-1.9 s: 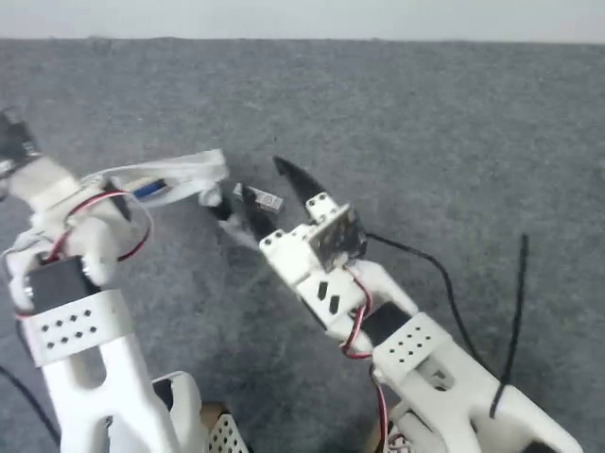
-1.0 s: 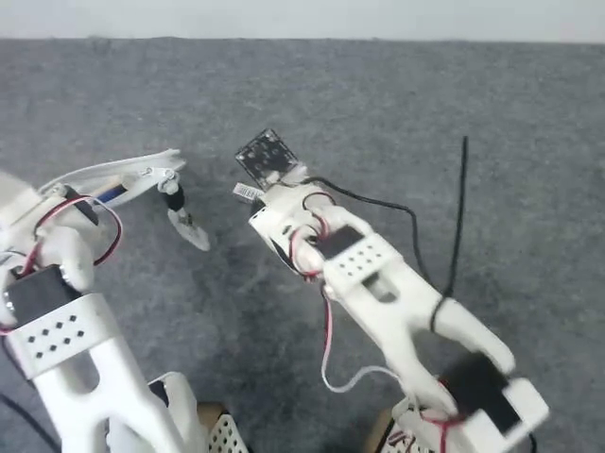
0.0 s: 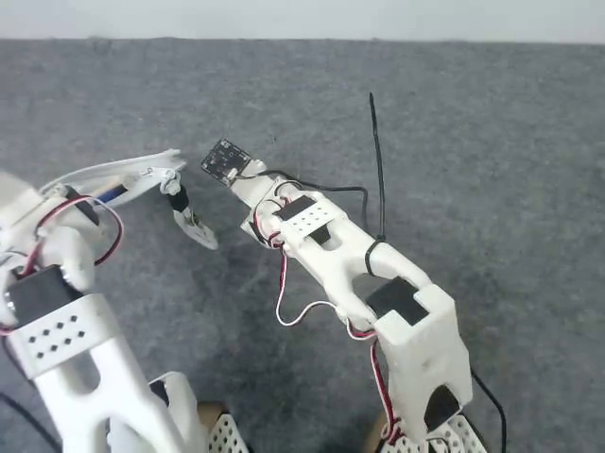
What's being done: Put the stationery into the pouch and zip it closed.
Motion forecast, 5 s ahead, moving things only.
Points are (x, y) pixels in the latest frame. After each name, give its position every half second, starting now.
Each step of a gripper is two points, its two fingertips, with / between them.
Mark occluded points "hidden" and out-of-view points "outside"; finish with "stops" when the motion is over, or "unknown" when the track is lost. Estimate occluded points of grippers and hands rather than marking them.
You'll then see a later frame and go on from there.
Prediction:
white mesh zipper pouch: (113, 185) (113, 185) (113, 185) (113, 185) (113, 185) (113, 185) (137, 176) (190, 178) (211, 179) (203, 184) (194, 185)
lavender eraser: hidden hidden hidden (300, 239) (293, 242) (289, 244) (289, 242) (306, 223) (304, 190) (247, 166) (219, 155)
blue pen: (128, 186) (128, 186) (128, 186) (128, 186) (128, 186) (128, 186) (142, 179) (191, 187) (214, 193) hidden hidden
green and white glue stick: (138, 176) (138, 176) (138, 176) (138, 176) (138, 176) (138, 176) (154, 171) (207, 179) (233, 186) hidden hidden
left gripper: (74, 201)/(79, 207) (74, 201)/(79, 207) (74, 201)/(79, 207) (74, 201)/(79, 207) (74, 201)/(79, 207) (74, 201)/(79, 207) (99, 194)/(105, 200) (141, 187)/(146, 193) (159, 182)/(165, 188) (150, 182)/(156, 188) (141, 183)/(147, 189)
right gripper: (255, 212)/(284, 192) (272, 222)/(295, 204) (291, 232)/(308, 219) (287, 236)/(308, 222) (276, 240)/(305, 221) (276, 244)/(297, 232) (277, 242)/(296, 230) (291, 223)/(312, 211) (284, 193)/(313, 178) (223, 169)/(254, 150) (196, 153)/(227, 136)

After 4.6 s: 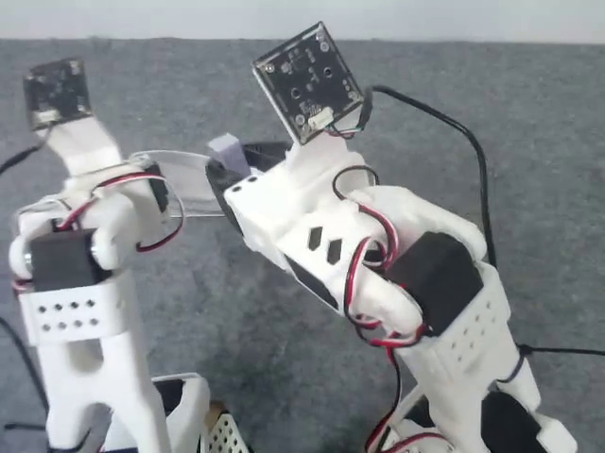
lavender eraser: (233, 162) (216, 153) (210, 170) (189, 179) (181, 185) (187, 180) (188, 177) (186, 177) (179, 169) (173, 169) (172, 176)
right gripper: (209, 164)/(240, 145) (193, 150)/(223, 134) (189, 161)/(214, 145) (168, 174)/(189, 155) (161, 182)/(179, 162) (167, 176)/(185, 158) (166, 172)/(184, 154) (165, 171)/(183, 152) (170, 174)/(194, 147) (179, 189)/(199, 167) (191, 210)/(197, 204)

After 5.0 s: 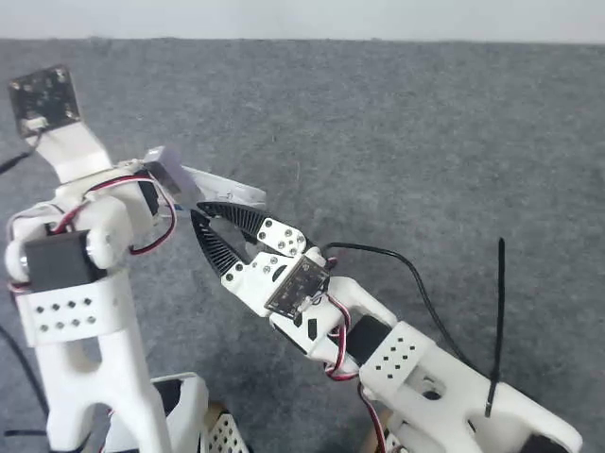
right gripper: (191, 210)/(197, 204) (188, 178)/(194, 173) (216, 188)/(224, 179) (247, 203)/(277, 174) (240, 228)/(272, 193) (229, 229)/(259, 195) (225, 225)/(256, 192) (227, 219)/(258, 187) (227, 214)/(258, 186) (228, 211)/(259, 184) (225, 212)/(245, 196)

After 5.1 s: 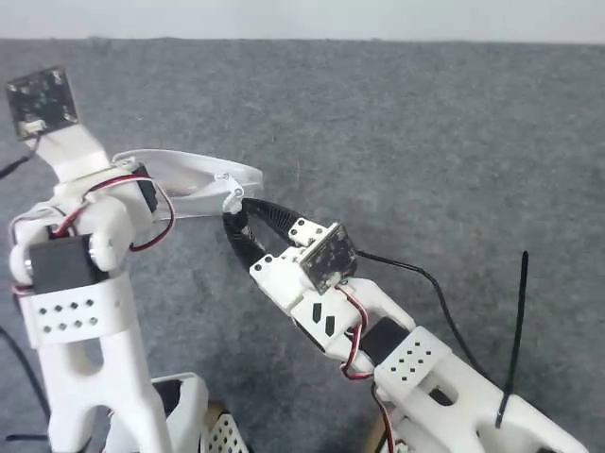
white mesh zipper pouch: (191, 183) (203, 200) (233, 200) (274, 232) (304, 238) (326, 227) (332, 226) (336, 225) (334, 215) (326, 202) (323, 198)
lavender eraser: hidden hidden hidden (283, 240) (285, 233) (290, 222) (292, 220) (294, 221) hidden hidden hidden
blue pen: hidden hidden (225, 181) (282, 216) (309, 223) (318, 213) (321, 211) (323, 210) hidden hidden hidden
green and white glue stick: hidden hidden hidden (270, 220) (278, 219) (290, 217) (293, 216) (295, 216) hidden hidden hidden
left gripper: (139, 183)/(145, 189) (149, 178)/(155, 184) (219, 167)/(228, 170) (212, 199)/(254, 216) (207, 220)/(265, 249) (204, 233)/(265, 273) (245, 237)/(295, 284) (288, 244)/(312, 274) (297, 242)/(307, 256) (288, 229)/(298, 240) (285, 226)/(295, 236)
right gripper: (224, 212)/(242, 199) (230, 266)/(242, 246) (230, 312)/(239, 293) (234, 309)/(246, 289) (260, 290)/(274, 272) (299, 262)/(316, 245) (310, 261)/(327, 245) (313, 262)/(330, 246) (322, 248)/(339, 232) (335, 225)/(353, 212) (365, 201)/(379, 193)

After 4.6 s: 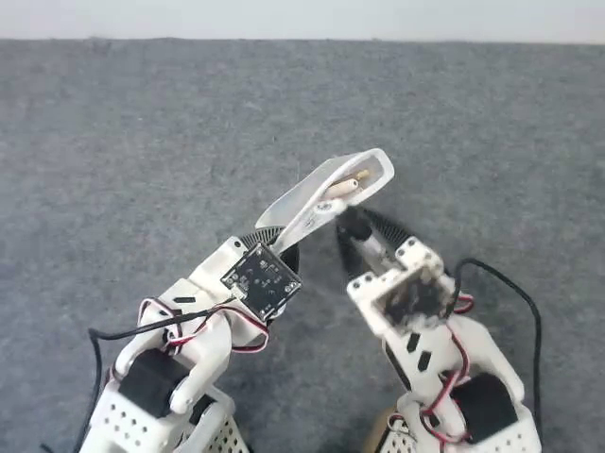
right gripper: (337, 221)/(355, 208) (372, 196)/(385, 190) (375, 195)/(388, 189) (330, 231)/(350, 213) (305, 249)/(329, 225) (310, 241)/(333, 219) (316, 233)/(337, 213) (325, 224)/(346, 206) (337, 216)/(357, 199) (352, 207)/(372, 191) (390, 188)/(413, 174)

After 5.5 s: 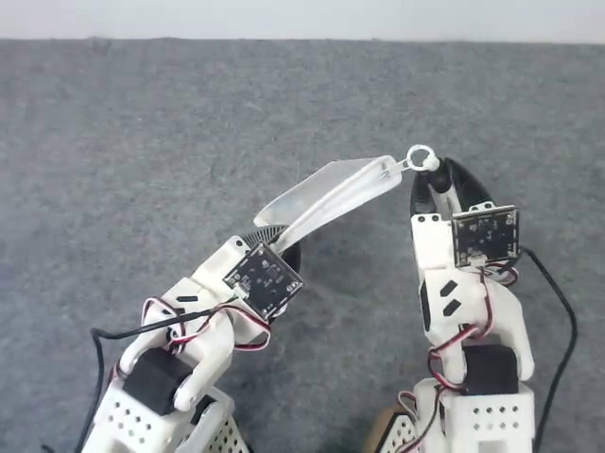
white mesh zipper pouch: (330, 198) (332, 200) (324, 192) (258, 154) (223, 154) (260, 205) (298, 256) stops
left gripper: (288, 226)/(299, 237) (290, 226)/(300, 237) (277, 221)/(288, 230) (209, 190)/(227, 193) (191, 193)/(210, 196) (200, 202)/(243, 209) (210, 210)/(276, 222) (186, 191)/(202, 192) (179, 193)/(190, 194) (172, 196)/(178, 197) (181, 230)/(188, 230)
right gripper: (418, 172)/(444, 158) (426, 173)/(455, 159) (408, 179)/(478, 165) (393, 183)/(461, 166) (391, 184)/(459, 166) (391, 184)/(459, 166) (391, 184)/(459, 166) (390, 184)/(404, 179) (407, 189)/(418, 186) (424, 193)/(432, 193) (455, 214)/(462, 215)

